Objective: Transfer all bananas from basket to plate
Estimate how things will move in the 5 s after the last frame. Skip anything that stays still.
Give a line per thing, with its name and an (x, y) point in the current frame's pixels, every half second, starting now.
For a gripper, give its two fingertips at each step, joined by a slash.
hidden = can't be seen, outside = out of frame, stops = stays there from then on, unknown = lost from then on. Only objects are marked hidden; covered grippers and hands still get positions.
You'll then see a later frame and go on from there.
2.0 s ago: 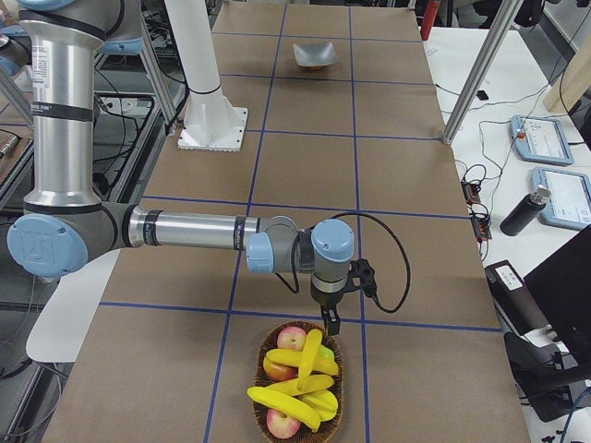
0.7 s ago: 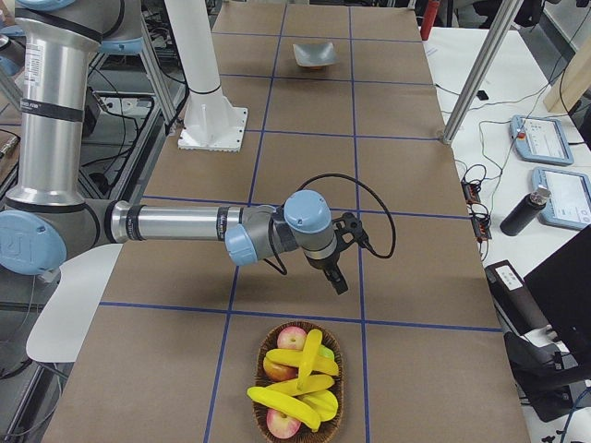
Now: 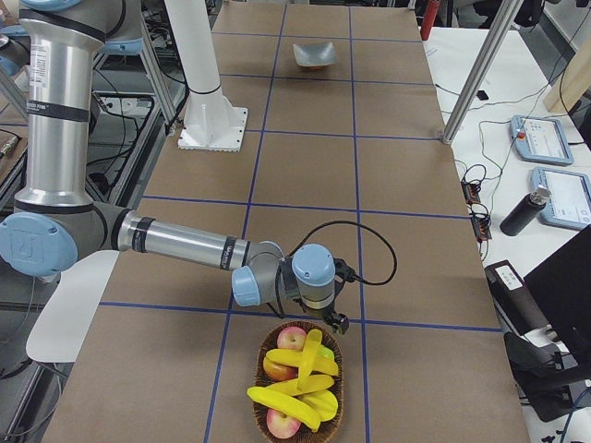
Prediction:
yellow banana: (309, 356) (308, 358) (306, 361) (312, 351) (332, 317) (361, 263) (373, 208) (368, 161) (357, 128) (345, 95) (339, 77)
robot's left gripper: outside outside outside outside outside outside outside outside outside (351, 7)/(357, 7) (346, 23)/(357, 21)
robot's right gripper: (308, 311)/(335, 329) (300, 330)/(329, 347) (304, 344)/(323, 355) (311, 341)/(325, 348) (333, 309)/(346, 316) (366, 261)/(379, 269) (381, 202)/(391, 209) (372, 152)/(380, 160) (358, 114)/(364, 121) (344, 85)/(350, 91) (342, 72)/(348, 76)

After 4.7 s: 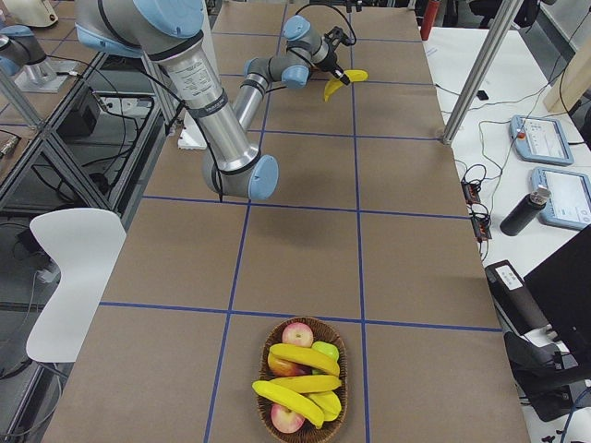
yellow banana: (341, 81) (339, 74) (336, 68) (333, 63) (330, 59) (329, 58) (327, 55) (322, 50) (317, 44) (315, 46) (315, 51)
robot's left gripper: (350, 14)/(358, 13) (344, 29)/(355, 27) (340, 42)/(353, 40) (338, 47)/(351, 46) (335, 54)/(347, 54) (338, 57)/(343, 57) (337, 57)/(343, 57) (333, 51)/(337, 52) (327, 46)/(329, 48) (321, 41)/(322, 44) (320, 41)/(320, 46)
robot's right gripper: (343, 78)/(348, 84) (341, 70)/(347, 73) (336, 64)/(342, 67) (331, 59)/(337, 61) (330, 55)/(336, 58) (330, 54)/(336, 57) (327, 46)/(339, 54) (346, 69)/(360, 81) (364, 98)/(379, 112) (372, 121)/(389, 134) (373, 131)/(390, 144)

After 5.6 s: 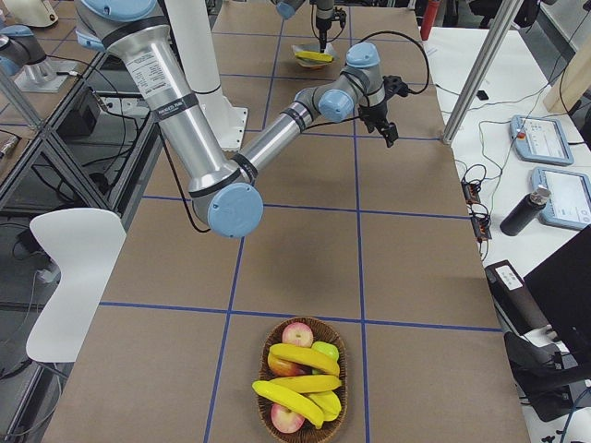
robot's left gripper: (321, 46)/(322, 54) (326, 43)/(325, 55) (328, 42)/(328, 53) (329, 42)/(329, 53) (331, 41)/(330, 53) stops
robot's right gripper: (372, 133)/(390, 146) (371, 135)/(389, 149) (370, 168)/(391, 183) (359, 236)/(377, 260) (319, 314)/(332, 350) (272, 356)/(275, 396) (273, 379)/(266, 420) (291, 371)/(283, 410) (289, 370)/(283, 407) (280, 381)/(275, 414) (279, 383)/(275, 411)

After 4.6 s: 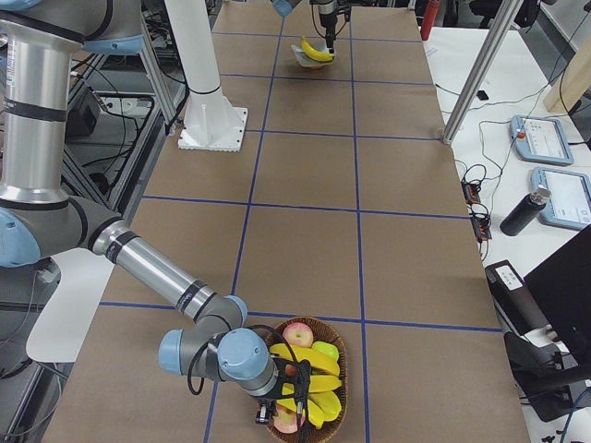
long yellow banana: (290, 400) (291, 401) (294, 402) (305, 402) (331, 381) (366, 335) (390, 233) (386, 157) (369, 122) (351, 86) (341, 63)
robot's left gripper: (334, 43)/(332, 54) (334, 42)/(332, 54) (334, 42)/(332, 54) (334, 43)/(332, 55) (333, 45)/(331, 57) (336, 47)/(334, 58) (339, 50)/(336, 59) (339, 49)/(340, 56) (341, 47)/(346, 46) (341, 47)/(349, 40) (340, 47)/(349, 39)
robot's right gripper: (280, 382)/(275, 414) (279, 383)/(275, 411) (278, 387)/(276, 406) (287, 386)/(285, 403) (305, 385)/(305, 402) (345, 331)/(349, 347) (375, 233)/(383, 243) (377, 148)/(385, 157) (361, 105)/(367, 112) (341, 81)/(346, 89) (324, 65)/(328, 74)

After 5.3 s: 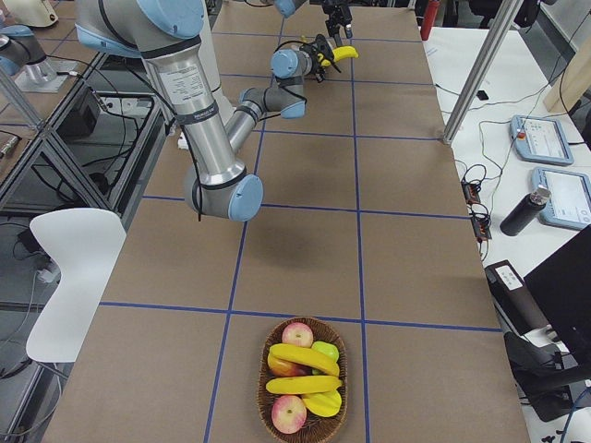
long yellow banana: (338, 54) (338, 51) (337, 47) (337, 46) (335, 46) (329, 46) (325, 46) (323, 46) (319, 50) (314, 56) (312, 56)
robot's left gripper: (340, 48)/(349, 39) (339, 51)/(348, 42) (340, 53)/(345, 47) (342, 56)/(346, 52) (341, 59)/(345, 56) (338, 59)/(340, 58) (334, 50)/(336, 52) (332, 48)/(333, 52) (328, 53)/(329, 58) (328, 47)/(328, 56) (330, 44)/(329, 53)
robot's right gripper: (320, 59)/(325, 68) (318, 50)/(323, 59) (318, 48)/(323, 57) (318, 44)/(326, 60) (332, 52)/(341, 74) (356, 95)/(365, 116) (366, 128)/(378, 147) (372, 142)/(385, 161) (373, 143)/(386, 162) (375, 150)/(388, 170) (373, 196)/(389, 217)

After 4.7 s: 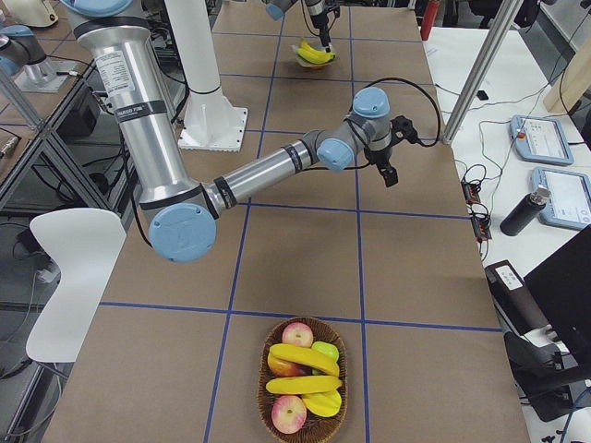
yellow banana: (306, 357) (306, 357) (306, 357) (306, 357) (306, 357) (306, 358) (306, 359) (316, 351) (329, 341) (352, 311) (383, 259)
robot's right gripper: (375, 164)/(389, 184) (369, 222)/(386, 245) (338, 288)/(347, 320) (305, 329)/(300, 365) (302, 342)/(290, 376) (309, 338)/(296, 370) (309, 343)/(298, 370) (311, 345)/(306, 360) (322, 335)/(319, 350) (350, 314)/(349, 330) (382, 251)/(384, 265)

